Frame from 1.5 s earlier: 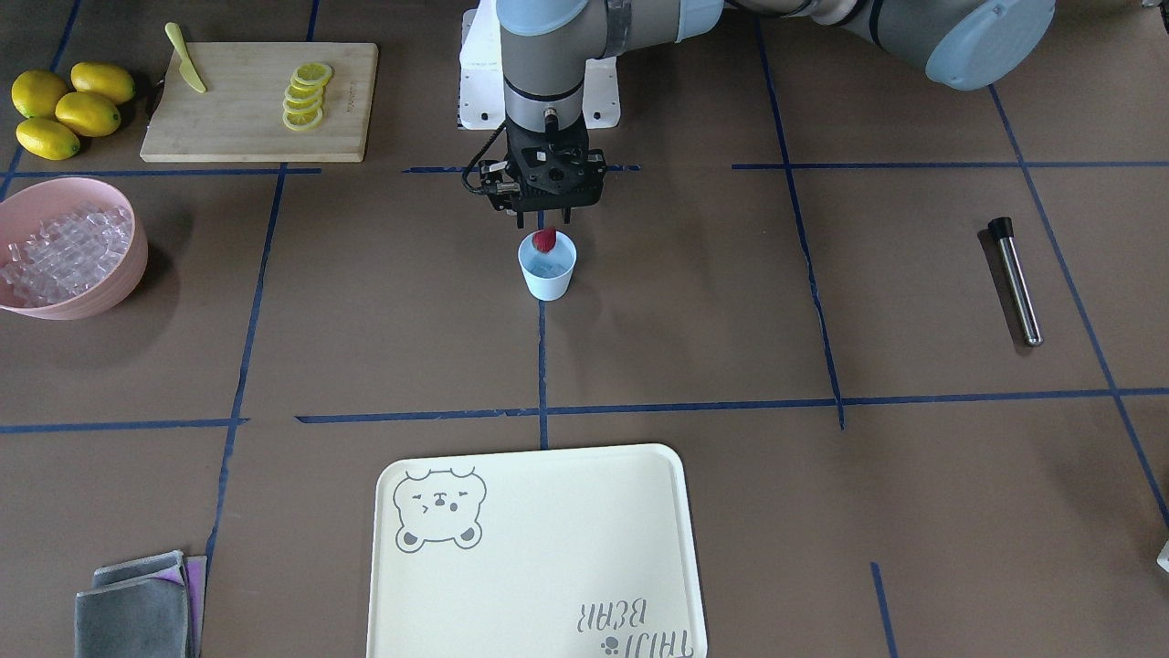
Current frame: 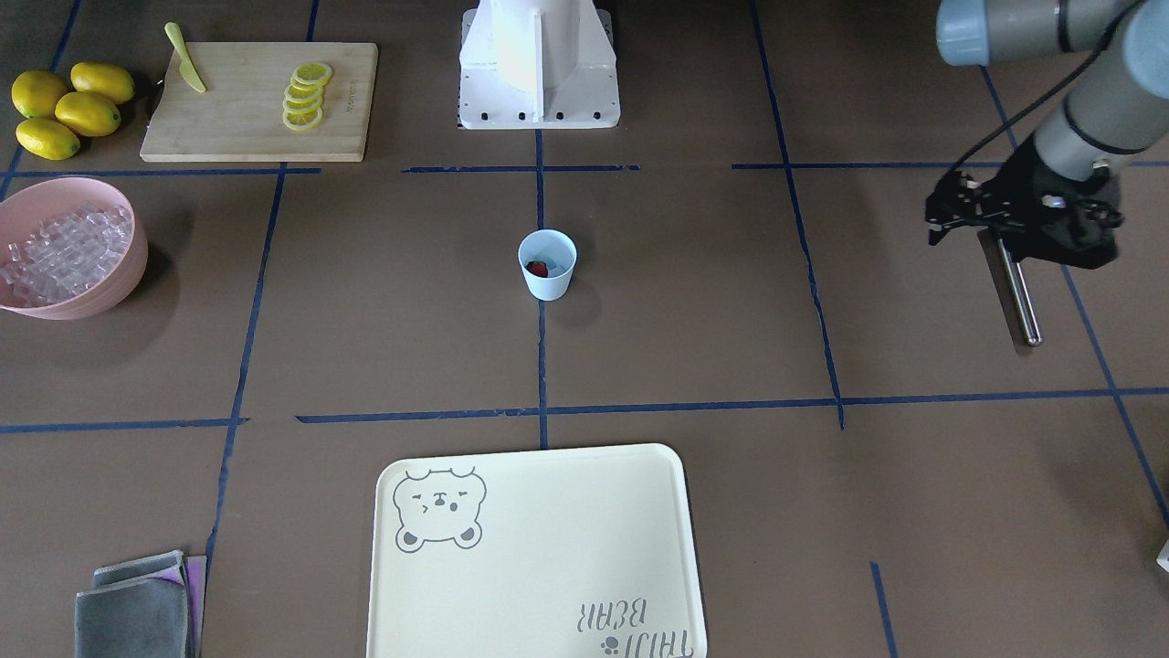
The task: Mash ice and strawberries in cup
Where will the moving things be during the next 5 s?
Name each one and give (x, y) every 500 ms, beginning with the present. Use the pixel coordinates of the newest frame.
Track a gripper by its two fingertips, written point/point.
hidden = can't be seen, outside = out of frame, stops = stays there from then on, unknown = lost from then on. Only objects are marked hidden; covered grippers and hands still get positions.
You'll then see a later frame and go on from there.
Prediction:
steel muddler with black tip: (1014, 281) (1014, 281) (1014, 281) (1014, 281) (1014, 281) (1014, 281) (1014, 281) (1011, 282) (1003, 282) (995, 283) (934, 280)
robot's left gripper: (1003, 259)/(926, 242) (1088, 251)/(1016, 236) (1096, 292)/(1031, 281) (1091, 325)/(1031, 320) (1057, 323)/(1003, 318) (1047, 321)/(995, 317) (1049, 318)/(998, 314) (1051, 317)/(1001, 313) (1041, 317)/(1007, 315) (1019, 320)/(1001, 317) (970, 331)/(950, 318)

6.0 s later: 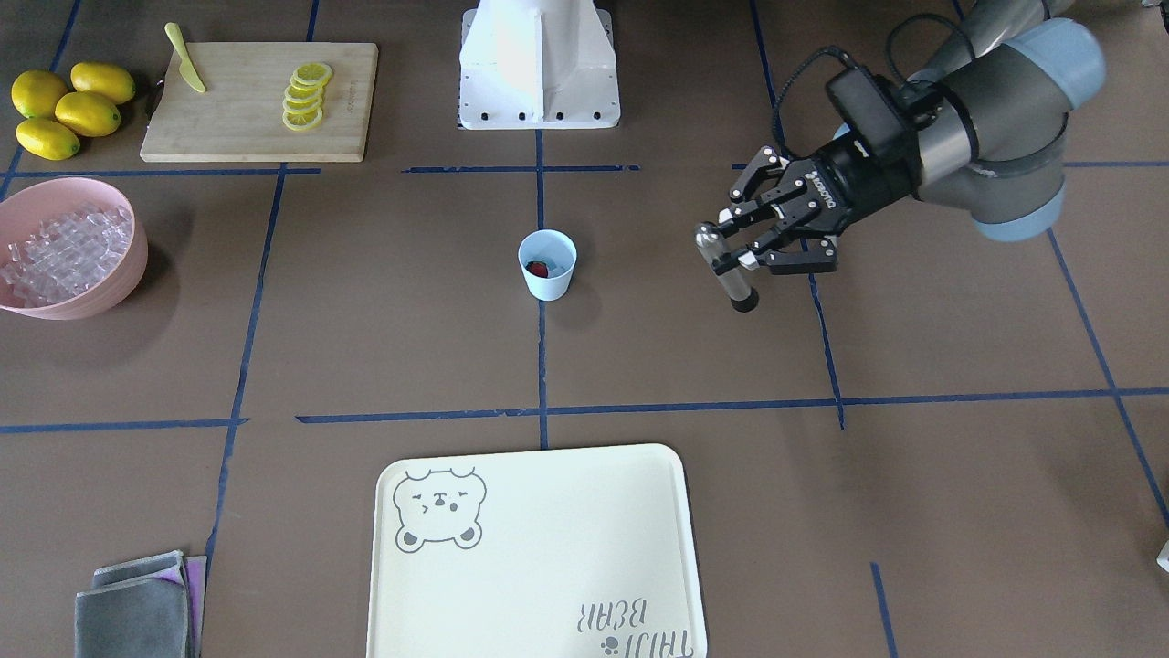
steel muddler with black tip: (727, 269) (642, 219) (555, 170) (544, 185) (553, 216) (548, 220) (547, 208) (547, 191) (548, 173) (661, 214) (781, 260)
robot's left gripper: (712, 272)/(700, 249) (586, 179)/(579, 159) (529, 138)/(521, 119) (531, 171)/(523, 152) (545, 201)/(537, 183) (542, 209)/(534, 192) (539, 200)/(530, 181) (530, 186)/(519, 166) (523, 171)/(508, 153) (601, 238)/(584, 223) (748, 295)/(729, 281)

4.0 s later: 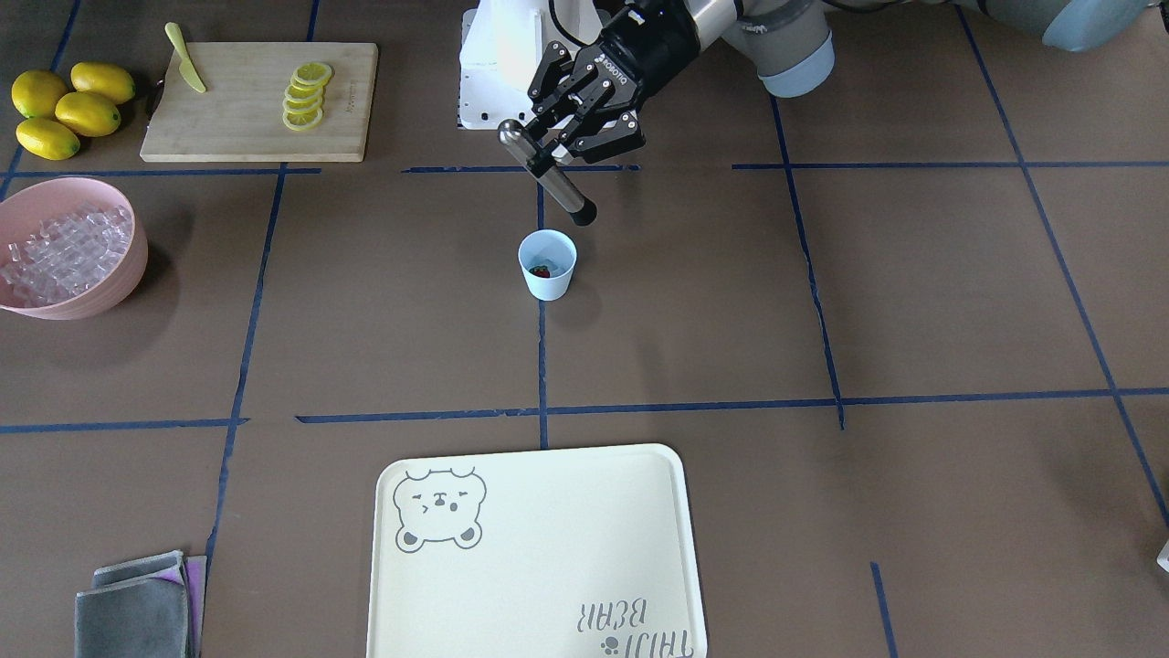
steel muddler with black tip: (548, 172) (668, 217) (788, 262) (937, 265) (1017, 267) (1058, 275) (1089, 282) (1066, 285) (1043, 288) (1032, 290) (1026, 292)
robot's left gripper: (525, 172)/(510, 154) (608, 242)/(591, 228) (759, 296)/(740, 282) (941, 296)/(914, 285) (1076, 291)/(1046, 290) (1110, 305)/(1085, 306) (1120, 326)/(1099, 327) (1105, 339)/(1086, 341) (1062, 332)/(1044, 332) (1056, 323)/(1030, 322) (1064, 314)/(1008, 305)

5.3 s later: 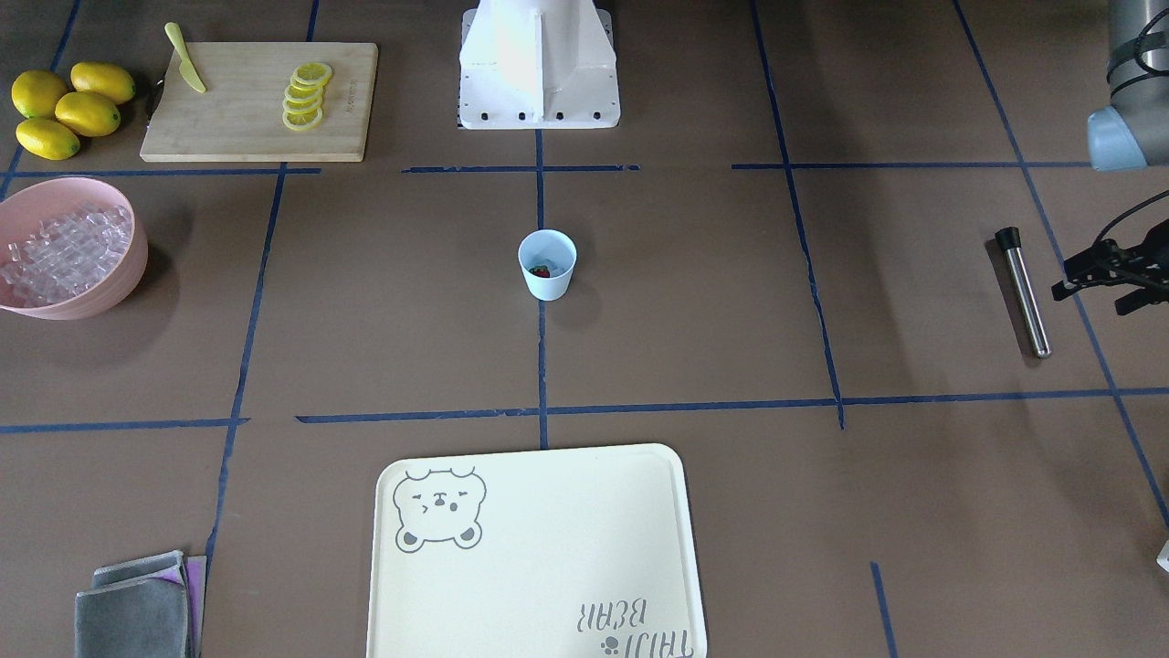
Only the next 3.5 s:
robot's left gripper: (1114, 312)/(1054, 298) outside/(1160, 255) outside outside outside stops

